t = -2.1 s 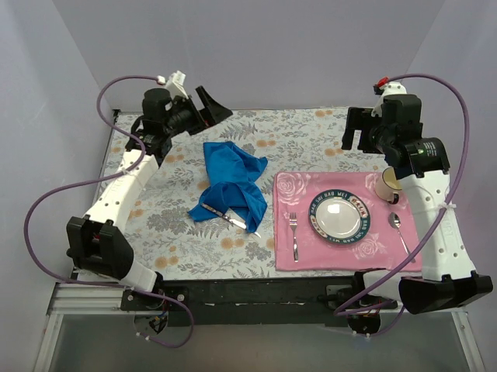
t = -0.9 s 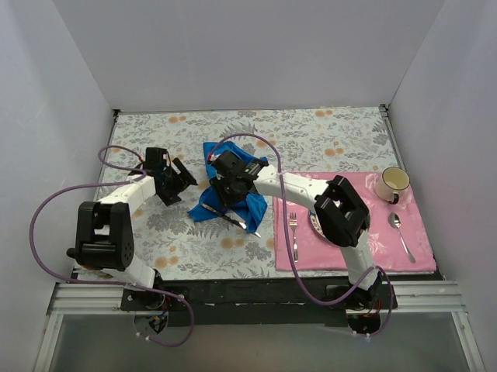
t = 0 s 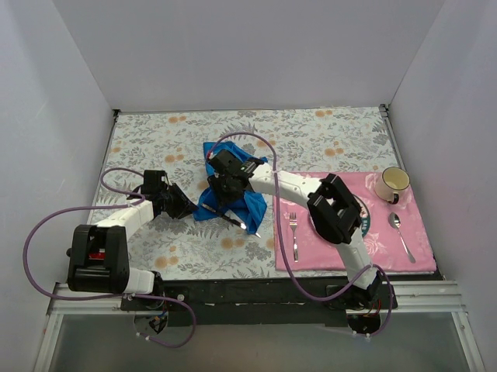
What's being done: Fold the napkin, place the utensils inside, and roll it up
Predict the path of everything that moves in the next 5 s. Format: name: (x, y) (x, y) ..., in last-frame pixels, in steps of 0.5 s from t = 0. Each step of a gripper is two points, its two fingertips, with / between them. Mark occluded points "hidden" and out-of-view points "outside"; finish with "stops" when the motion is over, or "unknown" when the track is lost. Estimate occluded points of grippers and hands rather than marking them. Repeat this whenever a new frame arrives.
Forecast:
blue cloth napkin: (231, 184) (231, 184) (231, 184) (231, 185) (231, 185) (230, 184) (229, 183) (228, 182) (215, 153) (188, 120) (187, 157)
table knife: (230, 219) (230, 219) (230, 220) (237, 226) (241, 233) stops
robot's left gripper: (195, 210)/(198, 207) (197, 207)/(198, 206) (193, 212)/(194, 211) (194, 208)/(195, 207) (193, 203)/(194, 202) (184, 198)/(185, 197) (187, 197)/(188, 196) (190, 191)/(191, 190) (148, 109)/(149, 108) (55, 65)/(57, 64) (95, 75)/(97, 74)
robot's right gripper: (218, 207)/(227, 203) (198, 197)/(201, 196) (206, 201)/(208, 200) (209, 212)/(211, 211) (213, 235)/(216, 234) (231, 215)/(252, 207) (247, 228)/(263, 224) (253, 224)/(253, 224) (272, 156)/(272, 156) (274, 92)/(274, 92) (258, 81)/(258, 81)

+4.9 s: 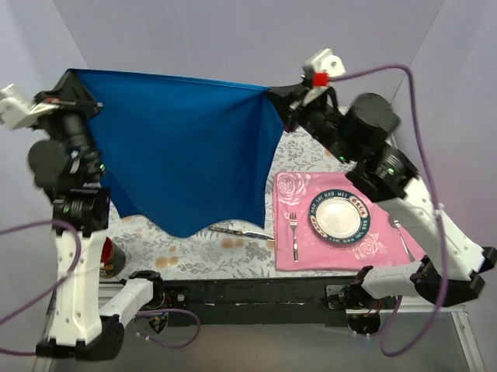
blue cloth napkin: (182, 149) (202, 183) (207, 165) (207, 164) (207, 164) (207, 164) (207, 164) (205, 166) (200, 170) (202, 168) (213, 161)
robot's left gripper: (68, 70)/(70, 69) (140, 112)/(146, 110) (136, 119)/(158, 108) (155, 173)/(175, 158) (132, 201)/(139, 189) (126, 215)/(135, 201) (127, 213)/(135, 201) (129, 210)/(133, 204) (120, 205)/(121, 203) (132, 168)/(133, 166) (187, 138)/(189, 137)
robot's right gripper: (266, 88)/(266, 88) (251, 109)/(251, 109) (265, 112)/(284, 111) (261, 190)/(280, 185) (270, 192)/(288, 186) (272, 192)/(289, 185) (272, 191)/(290, 185) (272, 192)/(290, 186) (274, 199)/(291, 193) (277, 198)/(294, 191) (290, 180)/(309, 176)

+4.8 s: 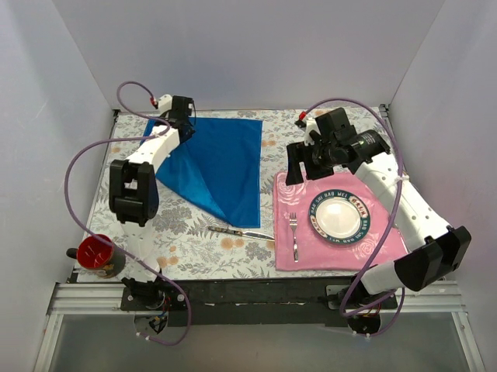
blue cloth napkin: (211, 163) (217, 158) (220, 156) (221, 155) (222, 155) (223, 154) stops
robot's left gripper: (180, 137)/(181, 136) (205, 119)/(206, 118) (222, 115)/(223, 115) (235, 123)/(236, 123) (247, 123)/(248, 123) (249, 120)/(251, 120) (250, 120)/(251, 121) (248, 117)/(250, 117) (248, 118)/(249, 118) (248, 115)/(249, 116) (249, 111)/(250, 111)
robot's right gripper: (286, 183)/(305, 178) (300, 185)/(321, 181) (306, 191)/(327, 187) (304, 199)/(325, 196) (304, 200)/(325, 197) (305, 201)/(326, 199) (306, 202)/(327, 200) stops

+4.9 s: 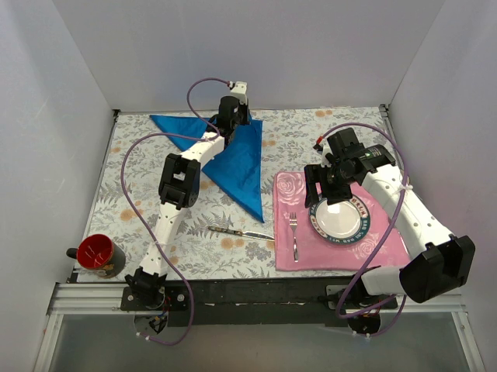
blue cloth napkin: (224, 151) (224, 151) (224, 151) (224, 151) (224, 153) (224, 156) (221, 156) (212, 163) (205, 169) (203, 170) (200, 170)
robot's left gripper: (249, 111)/(250, 111) (248, 111)/(257, 113) (211, 109)/(220, 106) (171, 113)/(174, 109) (183, 128)/(184, 125) (177, 119)/(178, 115) (168, 127)/(170, 124) (147, 145)/(148, 142) (127, 167)/(130, 163) (138, 154)/(141, 151) (136, 163)/(137, 160)
robot's right gripper: (306, 205)/(327, 203) (306, 208)/(327, 206) (288, 199)/(306, 198) (243, 190)/(250, 190) (245, 219)/(250, 219) (243, 204)/(248, 204) (252, 215)/(258, 215) (258, 215)/(264, 214) (261, 216)/(268, 214) (264, 215)/(271, 214) (264, 228)/(270, 227)

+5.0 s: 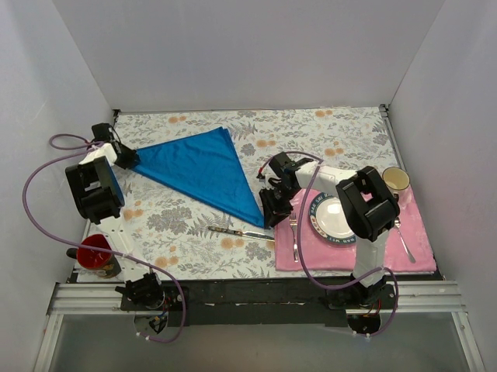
table knife: (241, 233) (241, 233) (241, 233) (241, 234) (241, 234) (241, 234) (241, 234) (241, 234) (242, 235) (238, 251) (230, 245)
robot's left gripper: (137, 164)/(138, 161) (138, 160)/(143, 154) (205, 135)/(209, 131) (217, 141)/(220, 138) (216, 134)/(221, 129) (212, 182)/(228, 168) (218, 227)/(227, 221) (216, 236)/(227, 228) (223, 237)/(232, 230) (220, 242)/(227, 237) (210, 246)/(212, 244)
robot's right gripper: (265, 227)/(270, 226) (259, 218)/(265, 217) (250, 210)/(256, 208) (256, 228)/(259, 227) (255, 218)/(258, 217) (270, 217)/(285, 208) (282, 225)/(297, 216) (288, 231)/(304, 222) (291, 230)/(307, 222) stops

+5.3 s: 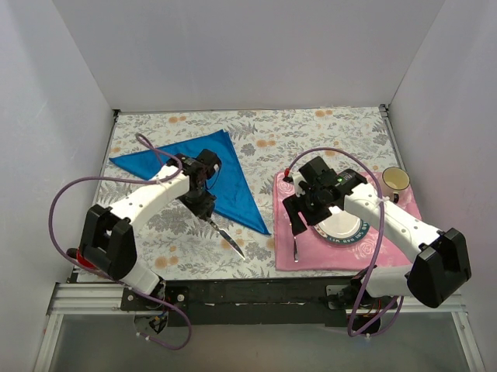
table knife: (223, 234) (206, 193) (197, 191) (193, 188) (191, 188) (190, 189) stops
robot's left gripper: (204, 219)/(206, 217) (186, 185)/(188, 183) (176, 184)/(177, 183) (177, 185)/(178, 183) (176, 181)/(178, 180) (176, 184)/(177, 182) (174, 188)/(176, 186) (159, 185)/(172, 170) (126, 188)/(133, 168) (124, 179)/(128, 162) (121, 171)/(123, 163)

